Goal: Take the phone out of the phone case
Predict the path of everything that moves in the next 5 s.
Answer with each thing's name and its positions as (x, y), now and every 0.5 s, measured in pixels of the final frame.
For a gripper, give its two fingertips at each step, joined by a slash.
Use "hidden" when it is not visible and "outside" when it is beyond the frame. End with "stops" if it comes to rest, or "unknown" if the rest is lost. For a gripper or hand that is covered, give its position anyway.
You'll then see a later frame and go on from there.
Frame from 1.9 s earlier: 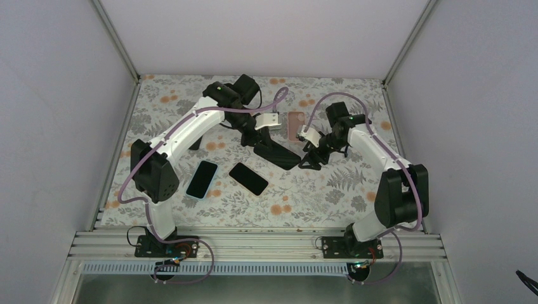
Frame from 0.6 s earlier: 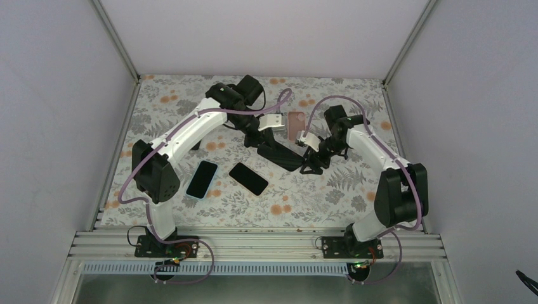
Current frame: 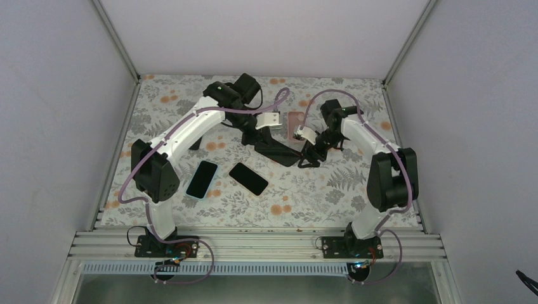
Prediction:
magenta-edged phone: (278, 152) (277, 165) (278, 162) (279, 161) (279, 160) (279, 161) (278, 160) (277, 157) (275, 158) (271, 151) (265, 143)
black phone case: (278, 152) (277, 165) (278, 162) (279, 161) (279, 160) (279, 161) (278, 160) (277, 157) (275, 158) (271, 151) (265, 143)
robot's left gripper: (272, 145)/(272, 147) (272, 156)/(272, 158) (273, 153)/(272, 156) (273, 153)/(273, 155) (273, 152)/(273, 154) (273, 153)/(273, 155) (272, 152)/(272, 155) (273, 151)/(273, 153) (273, 149)/(273, 151) (264, 149)/(264, 151) (265, 137)/(265, 139)
robot's right gripper: (300, 166)/(304, 152) (300, 158)/(304, 144) (305, 174)/(308, 157) (303, 169)/(307, 152) (303, 168)/(307, 152) (304, 166)/(308, 150) (303, 165)/(308, 150) (301, 158)/(308, 143) (293, 160)/(298, 142) (281, 172)/(276, 153) (272, 161)/(267, 145)

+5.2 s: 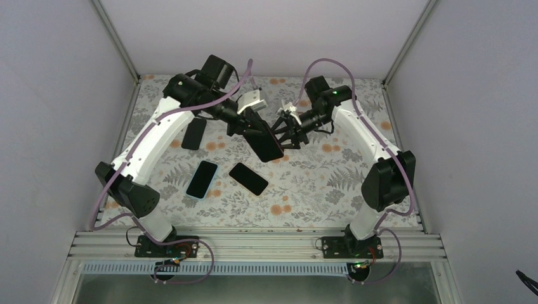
magenta-edged phone: (263, 140) (265, 134) (271, 134) (283, 131) (291, 109) (304, 76) (310, 63) stops
black phone case: (263, 140) (265, 134) (271, 134) (283, 131) (291, 109) (304, 76) (310, 63) stops
robot's left gripper: (266, 129)/(267, 131) (268, 122)/(268, 124) (276, 104)/(275, 123) (258, 87)/(260, 121) (264, 91)/(273, 122) (281, 76)/(295, 105) (294, 79)/(308, 106) (297, 74)/(313, 99) (298, 63)/(317, 87) (300, 70)/(318, 94) (298, 68)/(316, 92)
robot's right gripper: (272, 148)/(269, 134) (272, 139)/(272, 137) (278, 142)/(277, 140) (294, 134)/(294, 132) (301, 97)/(302, 96) (313, 73)/(314, 73) (314, 74)/(316, 74) stops

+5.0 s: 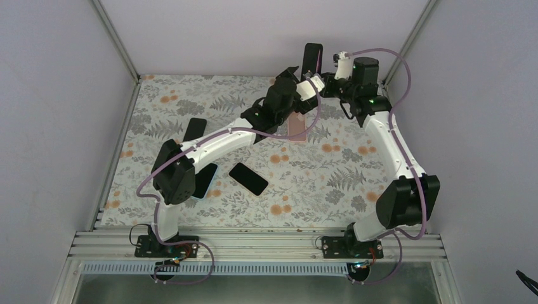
magenta-edged phone: (312, 66) (314, 65) (316, 64) (314, 65) (307, 67) (282, 79) (244, 119) (245, 126) stops
black phone case: (312, 66) (315, 65) (317, 64) (316, 66) (322, 78) (336, 109) (323, 131) (324, 135) stops
robot's left gripper: (297, 67)/(316, 91) (288, 70)/(306, 81) (296, 75)/(307, 78) (303, 79)/(305, 80) (302, 85)/(303, 86) (266, 100)/(266, 101) (241, 124)/(241, 125) (243, 132)/(243, 147) (263, 137)/(264, 164) (185, 86)/(210, 108) (162, 101)/(189, 116)
robot's right gripper: (315, 77)/(316, 77) (311, 79)/(313, 79) (313, 81)/(314, 80) (312, 83)/(313, 82) (330, 85)/(331, 85) (340, 123)/(341, 122) (328, 140)/(329, 140) (329, 144)/(336, 145) (341, 136)/(367, 127) (274, 178)/(289, 158) (250, 187)/(262, 169)

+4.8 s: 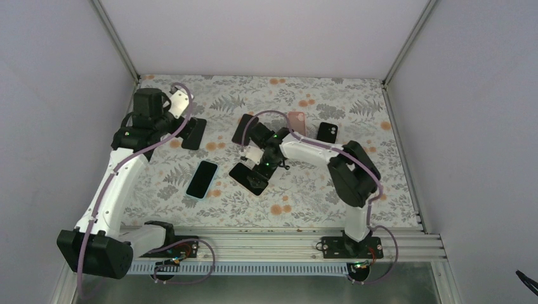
dark blue-edged phone: (249, 179) (249, 179) (249, 179) (250, 176) (247, 163) (242, 147) (238, 132) (241, 126) (251, 128) (254, 129) (257, 140)
cream phone case: (249, 179) (249, 179) (249, 179) (250, 176) (247, 163) (242, 147) (238, 132) (241, 126) (251, 128) (254, 129) (257, 140)
robot's left gripper: (169, 101)/(195, 119) (161, 101)/(188, 115) (161, 101)/(188, 115) (176, 105)/(198, 119) (219, 118)/(230, 125) (229, 117)/(237, 120) (236, 116)/(236, 116) (236, 113)/(236, 113) (253, 120)/(253, 122) (251, 124)/(251, 127) (252, 130)/(252, 132)
robot's right gripper: (253, 186)/(266, 167) (248, 188)/(260, 170) (248, 192)/(259, 171) (252, 183)/(261, 167) (255, 148)/(266, 132) (242, 132)/(255, 116) (238, 133)/(251, 116) (250, 136)/(265, 114) (266, 138)/(277, 119) (270, 143)/(277, 125) (282, 136)/(289, 121)

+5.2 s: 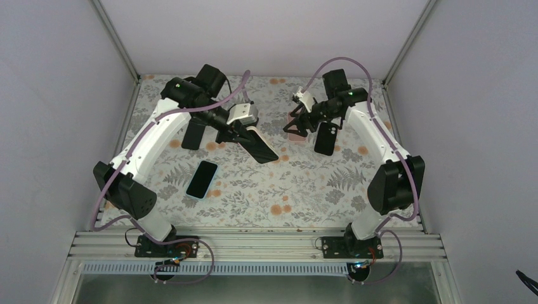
dark blue-edged phone: (258, 144) (257, 144) (258, 144) (258, 144) (257, 143) (254, 137) (249, 133) (241, 136) (232, 139) (247, 121) (277, 90)
cream phone case: (258, 144) (257, 144) (258, 144) (258, 144) (257, 143) (254, 137) (250, 133) (241, 136) (232, 139) (247, 121) (277, 90)
robot's left gripper: (255, 139)/(255, 141) (255, 138)/(254, 141) (255, 138)/(255, 141) (256, 138)/(256, 141) (256, 137)/(255, 140) (254, 132)/(254, 135) (244, 130)/(244, 132) (237, 128)/(237, 130) (235, 132)/(234, 134) (239, 115)/(238, 130) (196, 51)/(212, 95)
robot's right gripper: (285, 130)/(292, 115) (286, 158)/(289, 142) (283, 160)/(284, 143) (281, 159)/(282, 143) (279, 155)/(282, 140) (275, 142)/(283, 128) (260, 144)/(266, 126) (250, 143)/(249, 125) (236, 157)/(233, 148) (242, 146)/(242, 144) (278, 114)/(278, 112)

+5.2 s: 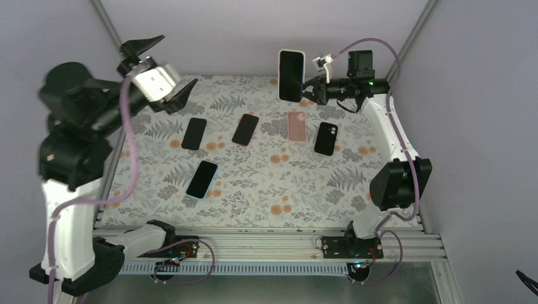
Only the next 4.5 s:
dark blue-edged phone: (291, 76) (298, 53) (297, 48) (299, 44) (301, 42) (302, 39) (299, 38) (299, 40) (298, 39) (289, 46)
cream phone case: (291, 76) (298, 53) (297, 48) (300, 44) (302, 42) (302, 39) (299, 38) (300, 40) (301, 40) (309, 49)
robot's left gripper: (167, 38)/(198, 78) (241, 71)/(256, 100) (282, 75)/(295, 103) (284, 60)/(301, 84) (274, 50)/(294, 70) (278, 47)/(298, 68) (283, 51)/(296, 60) (290, 61)/(294, 63) (291, 61)/(293, 62) (281, 64)/(283, 65)
robot's right gripper: (294, 91)/(295, 90) (300, 65)/(301, 65) (297, 62)/(298, 62) (299, 58)/(301, 58) (299, 59)/(301, 59) (299, 57)/(301, 57) (297, 56)/(298, 56) (297, 62)/(299, 62) (296, 61)/(298, 61) (308, 65)/(310, 65)

